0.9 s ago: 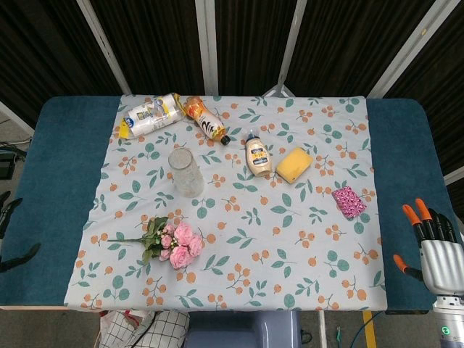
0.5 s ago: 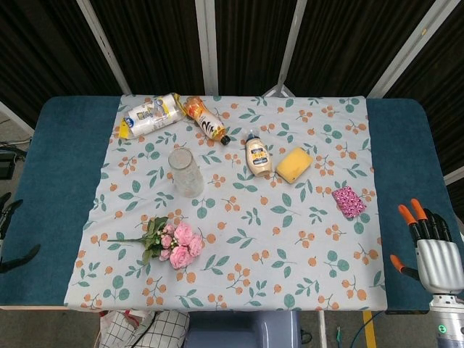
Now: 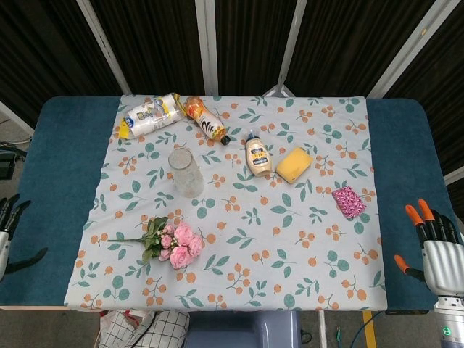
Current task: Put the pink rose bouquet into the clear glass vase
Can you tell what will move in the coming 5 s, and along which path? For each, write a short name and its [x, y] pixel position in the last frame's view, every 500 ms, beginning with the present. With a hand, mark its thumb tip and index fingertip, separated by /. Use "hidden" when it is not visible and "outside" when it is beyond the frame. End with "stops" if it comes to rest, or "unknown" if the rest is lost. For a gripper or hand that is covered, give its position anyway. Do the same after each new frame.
pink rose bouquet: [169, 243] [169, 243] [169, 243] [169, 243] [169, 243] [173, 240] [177, 228] [188, 192] [193, 139] [196, 116] [194, 123]
left robot hand: [46, 249]/[30, 201] [93, 260]/[88, 207] [142, 261]/[146, 211] [166, 263]/[177, 215] [171, 257]/[181, 222] [171, 251]/[181, 220] [168, 239]/[183, 203] [167, 207]/[192, 158] [170, 156]/[190, 116] [175, 132]/[192, 101] [173, 140]/[190, 109]
right robot hand: [396, 256]/[407, 206] [398, 257]/[410, 207] [400, 258]/[414, 207] [403, 258]/[418, 207] [405, 257]/[421, 207] [405, 257]/[421, 206] [405, 256]/[421, 206] [405, 255]/[421, 207] [410, 254]/[428, 207] stops

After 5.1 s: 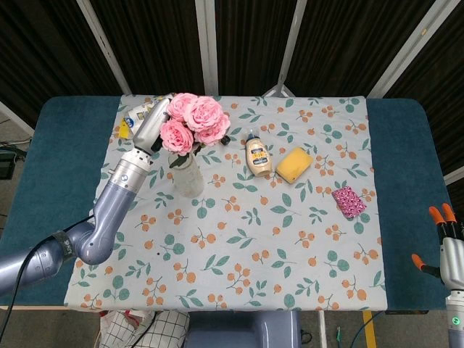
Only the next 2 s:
pink rose bouquet: [193, 126] [174, 140] [178, 151] [162, 156] [160, 153]
left robot hand: [173, 144]/[190, 112] [160, 161]/[181, 111] [160, 173]/[183, 120] [143, 178]/[145, 125] [86, 210]/[75, 162]
right robot hand: [413, 254]/[431, 207] [409, 256]/[426, 208] [404, 256]/[419, 208] [400, 257]/[416, 208] [396, 258]/[410, 208]

